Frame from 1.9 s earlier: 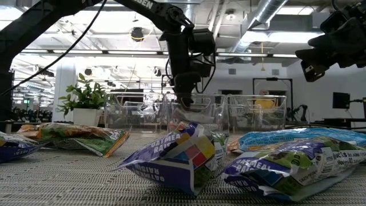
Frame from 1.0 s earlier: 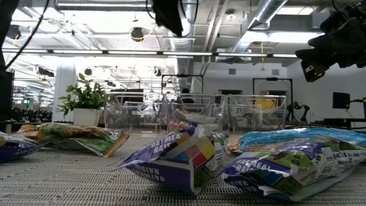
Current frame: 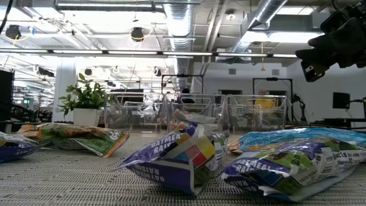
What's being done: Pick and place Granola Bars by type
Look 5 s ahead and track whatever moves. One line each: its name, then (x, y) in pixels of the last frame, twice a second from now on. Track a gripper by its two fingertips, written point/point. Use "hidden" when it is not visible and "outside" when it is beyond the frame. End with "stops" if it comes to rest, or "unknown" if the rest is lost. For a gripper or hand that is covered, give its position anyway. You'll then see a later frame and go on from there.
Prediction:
green and orange granola bar: (74, 138) (74, 138) (74, 138) (73, 138) (74, 135) (97, 108) (170, 22) hidden (183, 31) (162, 56) (141, 81)
purple oatmeal raisin bar: (178, 157) (178, 157) (178, 157) (178, 157) (182, 159) (186, 161) stops
purple oatmeal raisin bar: (297, 167) (297, 167) (297, 167) (297, 167) (301, 169) (307, 171) stops
robot's left gripper: outside (28, 71)/outside (56, 112)/(17, 108) (74, 132)/(42, 133) (74, 148)/(47, 151) (97, 124)/(94, 123) (192, 12)/(192, 9) outside (188, 36)/(189, 35) (153, 74)/(155, 74) (142, 85)/(143, 85)

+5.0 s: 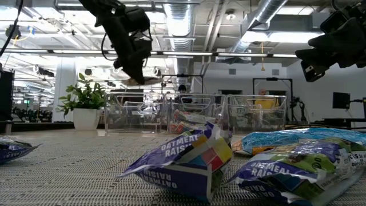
green and orange granola bar: (141, 81) (136, 93) (132, 104) (133, 122) (134, 125) stops
purple oatmeal raisin bar: (7, 150) (7, 150) (7, 150) (7, 150) (7, 150) (7, 150) (7, 150) (7, 150) (10, 149) (15, 148) (15, 148)
robot's left gripper: (142, 85)/(143, 85) (136, 102)/(136, 102) (136, 102)/(138, 103) (141, 90)/(142, 89) (155, 12)/(151, 1) outside outside outside outside outside outside

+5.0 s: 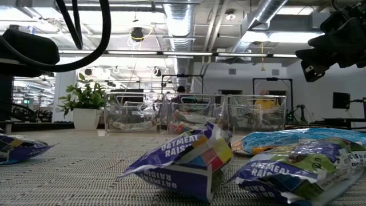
white-backed granola bar: (1, 130) (1, 126) hidden hidden (158, 62) (145, 79) (139, 108) (135, 122) stops
robot's left gripper: outside outside outside (153, 11)/(153, 10) (163, 66)/(163, 65) (150, 77)/(151, 76) (148, 105)/(148, 105) (146, 102)/(147, 104) (167, 57)/(170, 53) (166, 4)/outside outside

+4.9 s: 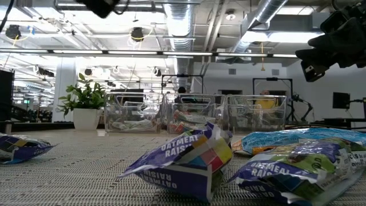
purple oatmeal raisin bar: (17, 148) (17, 148) (17, 148) (18, 148) (21, 146) (42, 109) (70, 62) hidden hidden (232, 44) (239, 67)
purple oatmeal raisin bar: (186, 161) (186, 161) (186, 161) (186, 162) (194, 164) (203, 166) stops
purple oatmeal raisin bar: (307, 171) (307, 171) (307, 171) (307, 171) (313, 172) (323, 174) stops
robot's left gripper: outside (0, 62)/outside (9, 113)/outside (20, 139)/outside (15, 153)/outside (6, 139)/outside (119, 33)/(114, 27) outside (201, 16)/(202, 12) (239, 49)/(241, 47) (245, 79)/(246, 78)

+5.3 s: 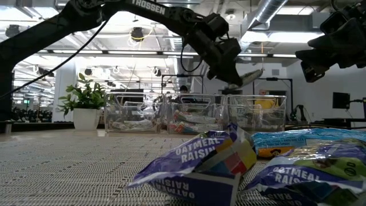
purple oatmeal raisin bar: (243, 81) (248, 110) (252, 127) stops
purple oatmeal raisin bar: (202, 166) (202, 166) (202, 166) (202, 166) (202, 166) (202, 166) (202, 166) (202, 166) (211, 165) (227, 160) (255, 114)
purple oatmeal raisin bar: (323, 174) (323, 174) (323, 174) (323, 174) (323, 174) (323, 174) (323, 174) (323, 174) (323, 174) (335, 179) (339, 181)
light blue granola bar: (307, 143) (307, 143) (307, 143) (307, 143) (307, 143) (307, 143) (307, 143) (307, 143) (307, 143) (316, 144) (316, 144)
robot's left gripper: (241, 85)/(242, 85) (240, 86)/(245, 83) (245, 64)/(248, 59) (244, 3)/outside outside outside (141, 37)/(160, 20) (177, 82)/(214, 63) (194, 151)/(234, 140) (214, 172)/(239, 167) (236, 133)/(245, 130)

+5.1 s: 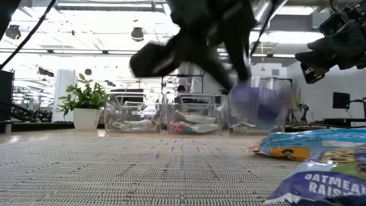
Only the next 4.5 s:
purple oatmeal raisin bar: (261, 103) (257, 65) (254, 34) (245, 41) (243, 62) (245, 76) (246, 84) (245, 87) (248, 101) (253, 122)
robot's left gripper: (243, 105)/(248, 103) (245, 47)/(246, 46) (246, 29)/(247, 28) (246, 32)/(246, 32) (247, 59)/(247, 59) (248, 78)/(249, 78) (249, 77)/(253, 77) (245, 79)/(249, 79) (244, 83)/(248, 81) (254, 69)/(258, 64)

